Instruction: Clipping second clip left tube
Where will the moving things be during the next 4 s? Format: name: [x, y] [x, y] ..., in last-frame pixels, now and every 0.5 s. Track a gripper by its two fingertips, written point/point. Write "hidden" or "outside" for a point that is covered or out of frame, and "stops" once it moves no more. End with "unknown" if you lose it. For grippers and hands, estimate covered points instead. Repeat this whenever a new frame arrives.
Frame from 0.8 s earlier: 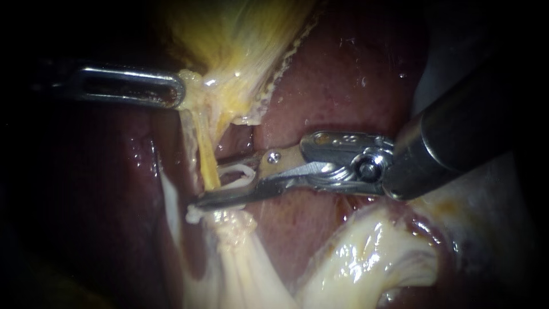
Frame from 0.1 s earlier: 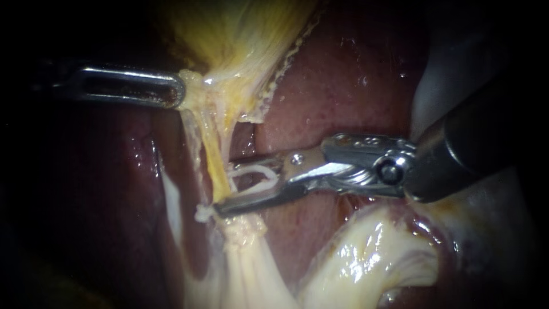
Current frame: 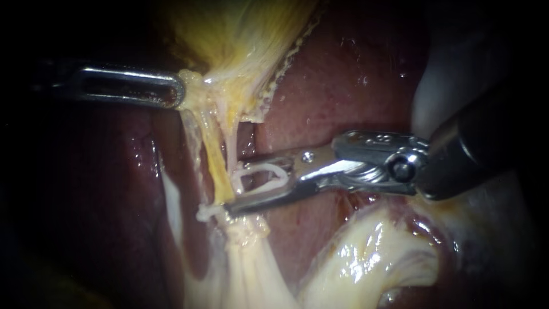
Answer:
white surgical clip: [246, 188] [255, 186] [261, 184] [252, 188] [249, 187] [244, 187] [233, 189] [208, 204] [208, 205]
right gripper: [225, 209]/[238, 167] [235, 207]/[246, 163] [241, 207]/[249, 161] [231, 212]/[238, 167] [229, 210]/[235, 166] [222, 208]/[228, 166] [206, 214]/[213, 173] [178, 231]/[183, 191] [178, 222]/[177, 200]

